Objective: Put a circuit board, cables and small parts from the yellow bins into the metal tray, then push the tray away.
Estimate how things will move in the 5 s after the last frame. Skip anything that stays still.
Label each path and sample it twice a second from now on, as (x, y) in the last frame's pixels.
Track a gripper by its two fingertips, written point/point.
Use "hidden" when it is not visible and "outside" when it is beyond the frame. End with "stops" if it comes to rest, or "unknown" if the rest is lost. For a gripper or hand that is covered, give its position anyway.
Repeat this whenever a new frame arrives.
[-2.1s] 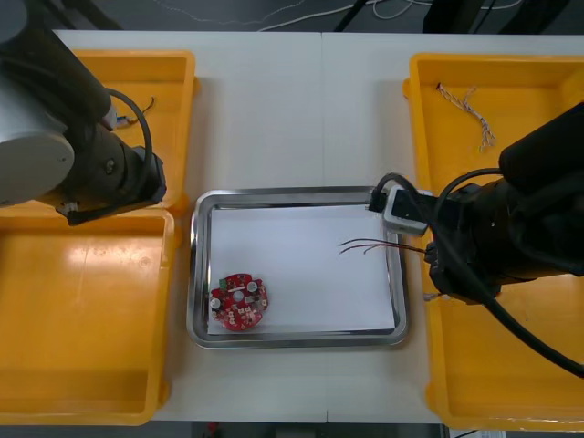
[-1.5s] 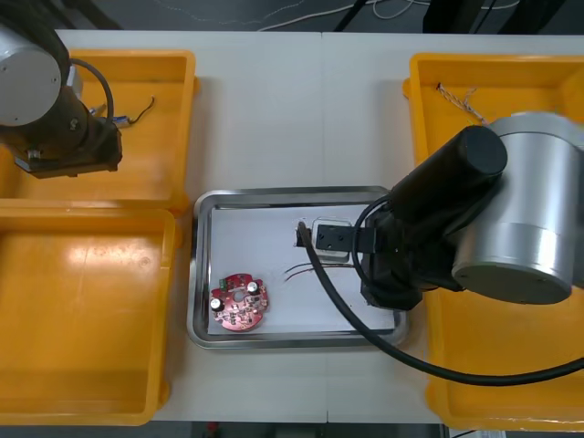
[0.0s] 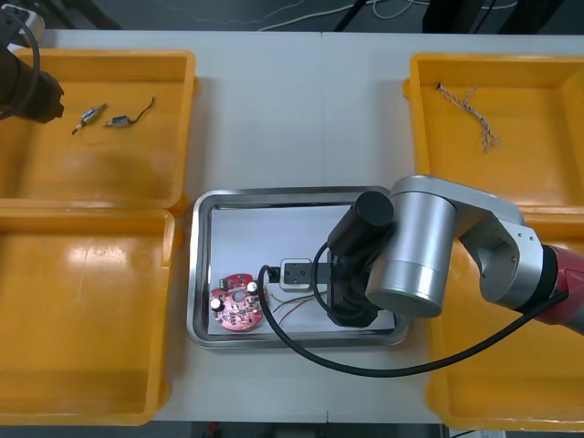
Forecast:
small blue solenoid with wire: (89, 117) (89, 117) (89, 117) (89, 117) (89, 117) (89, 117) (89, 117) hidden hidden (90, 114) (73, 114)
robot's left gripper: (59, 111)/(27, 103) (75, 113)/(46, 105) (93, 112)/(65, 104) (90, 109)/(63, 100) (87, 115)/(60, 107) (101, 117)/(76, 109) (105, 119)/(83, 112) (97, 120)/(89, 117) (101, 129)/(93, 127) (100, 110)/(92, 107) (76, 115)/(68, 110)
robot's right gripper: (334, 309)/(334, 279) (335, 281)/(338, 251) (380, 237)/(387, 207) (425, 184)/(442, 158) (487, 156)/(519, 141) (503, 132)/(537, 122) (503, 117)/(534, 112) (494, 121)/(523, 118) (486, 140)/(513, 135) (470, 145)/(496, 141) (483, 143)/(483, 143)

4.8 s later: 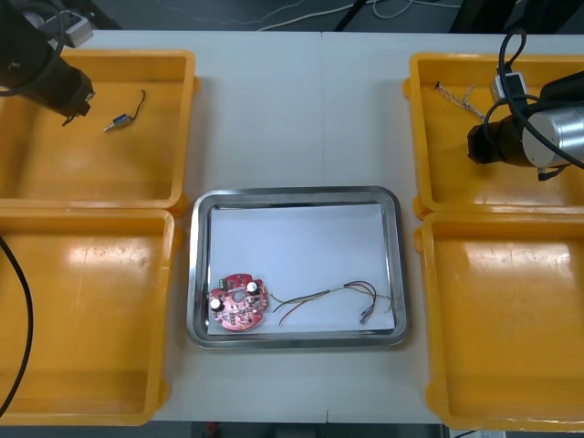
white twisted wire cable: (468, 111) (467, 111) (468, 130) (470, 144) (474, 155) (476, 163) stops
small blue solenoid with wire: (78, 107) (67, 125) (90, 150) hidden hidden hidden hidden hidden hidden hidden hidden
robot's left gripper: (85, 111)/(76, 107) (74, 126)/(64, 123) (86, 140)/(75, 137) (137, 182)/(125, 182) (167, 211)/(155, 209) (197, 217)/(187, 216) (226, 225)/(216, 224) (226, 233)/(217, 233) (234, 237)/(225, 237) (216, 239)/(207, 239) (220, 240)/(210, 240)
robot's right gripper: (474, 144)/(492, 142) (483, 143)/(483, 143) (486, 161)/(487, 161) (495, 168)/(495, 168) (507, 181)/(508, 180) (499, 186)/(524, 175) (497, 179)/(519, 166) (468, 170)/(488, 158) (464, 170)/(482, 159) (465, 170)/(482, 159) (466, 176)/(483, 165)

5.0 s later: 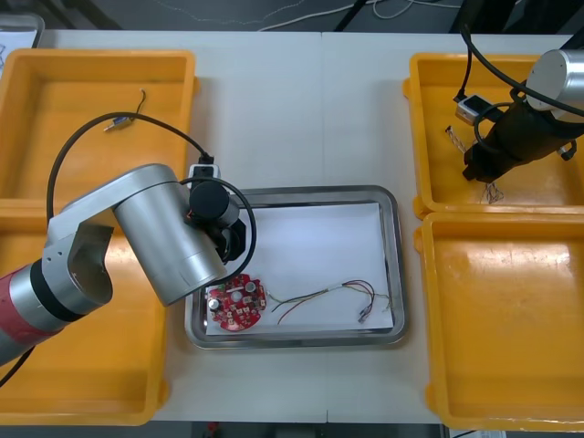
white twisted wire cable: (476, 163) (476, 163) (476, 163) (489, 155) (501, 146) (520, 129) (503, 129) (477, 136) (423, 166) (359, 208) (330, 240)
robot's left gripper: (220, 240)/(210, 240) (225, 235)/(215, 236) (226, 234)/(216, 234) (230, 233)/(219, 233) (240, 232)/(211, 234) (224, 217)/(192, 223) (224, 167)/(192, 175) (174, 151)/(140, 151) (120, 144)/(90, 135) (94, 120)/(63, 113) (83, 107)/(54, 97)
robot's right gripper: (466, 176)/(483, 165) (468, 179)/(485, 168) (478, 174)/(479, 173) (482, 175)/(483, 174) (505, 153)/(505, 152) (528, 136)/(528, 135) (513, 125)/(513, 124) (493, 138)/(494, 138) (439, 166)/(439, 165) (366, 202)/(366, 201) (337, 238)/(337, 237)

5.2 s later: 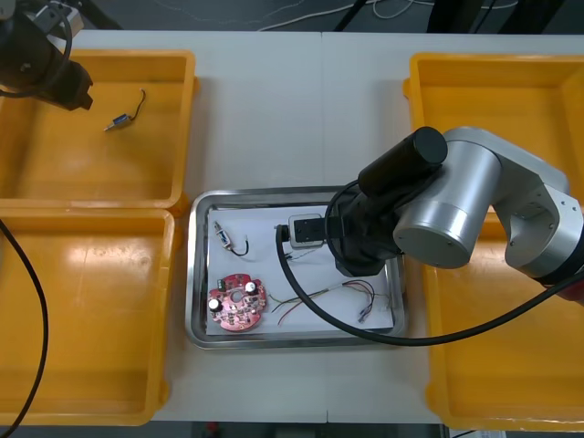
small blue solenoid with wire: (125, 117) (125, 117) (125, 117) (125, 117) (125, 117) (125, 117) (124, 119) (124, 119) (124, 117) (115, 100) (108, 109)
robot's left gripper: (88, 104)/(60, 95) (104, 108)/(78, 95) (128, 124)/(104, 113) (136, 125)/(113, 116) (132, 125)/(108, 116) (131, 125)/(108, 115) (133, 128)/(117, 121) (129, 127)/(122, 124) (129, 128)/(122, 124) (115, 114)/(108, 109) (116, 117)/(106, 114)
robot's right gripper: (332, 244)/(332, 243) (329, 247)/(329, 246) (330, 260)/(327, 232) (337, 243)/(336, 213) (385, 217)/(386, 186) (422, 189)/(426, 157) (475, 173)/(487, 144) (524, 178)/(549, 158) (544, 197)/(577, 191) (545, 230)/(581, 234) (550, 243)/outside

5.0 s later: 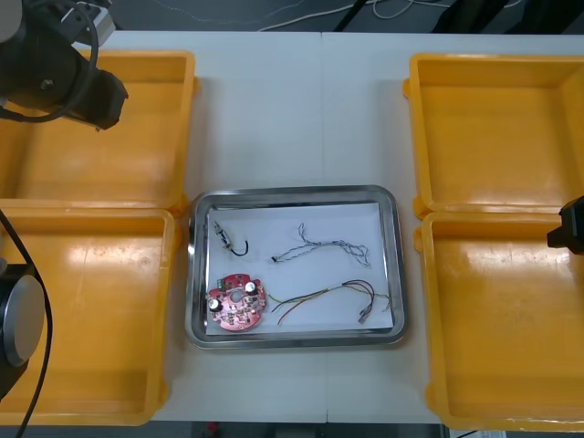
small blue solenoid with wire: (108, 109) hidden (172, 159) hidden hidden hidden hidden hidden hidden hidden hidden
robot's left gripper: (116, 117)/(106, 114) (147, 149)/(137, 146) (185, 172)/(175, 171) (200, 200)/(190, 200) (229, 212)/(219, 212) (250, 219)/(241, 220) (255, 231)/(246, 232) (260, 236)/(251, 238) (253, 241)/(244, 242) (256, 238)/(240, 241) (259, 237)/(237, 241)

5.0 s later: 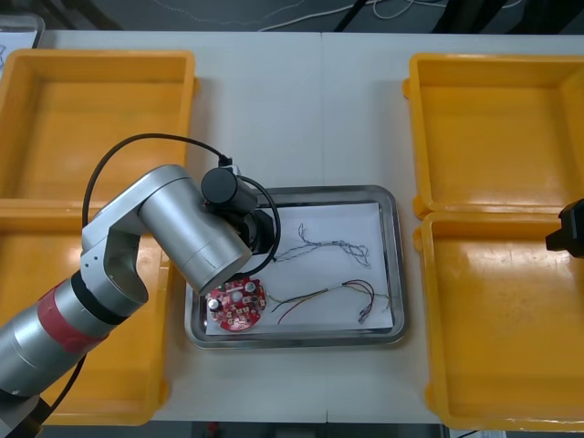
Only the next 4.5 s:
robot's left gripper: (259, 237)/(237, 241) (258, 245)/(233, 249) (232, 229)/(207, 235) (178, 191)/(151, 199) (113, 160)/(83, 162) (76, 194)/(45, 196) (72, 212)/(35, 215) (80, 218)/(44, 220) (82, 217)/(46, 218) (84, 214)/(49, 215)
robot's right gripper: (549, 246)/outside (549, 246)/outside (549, 246)/outside (540, 245)/(576, 247) (499, 255)/(530, 247) (451, 274)/(472, 250) (416, 299)/(428, 268) (346, 310)/(353, 277) (319, 330)/(319, 296) (313, 342)/(311, 308)

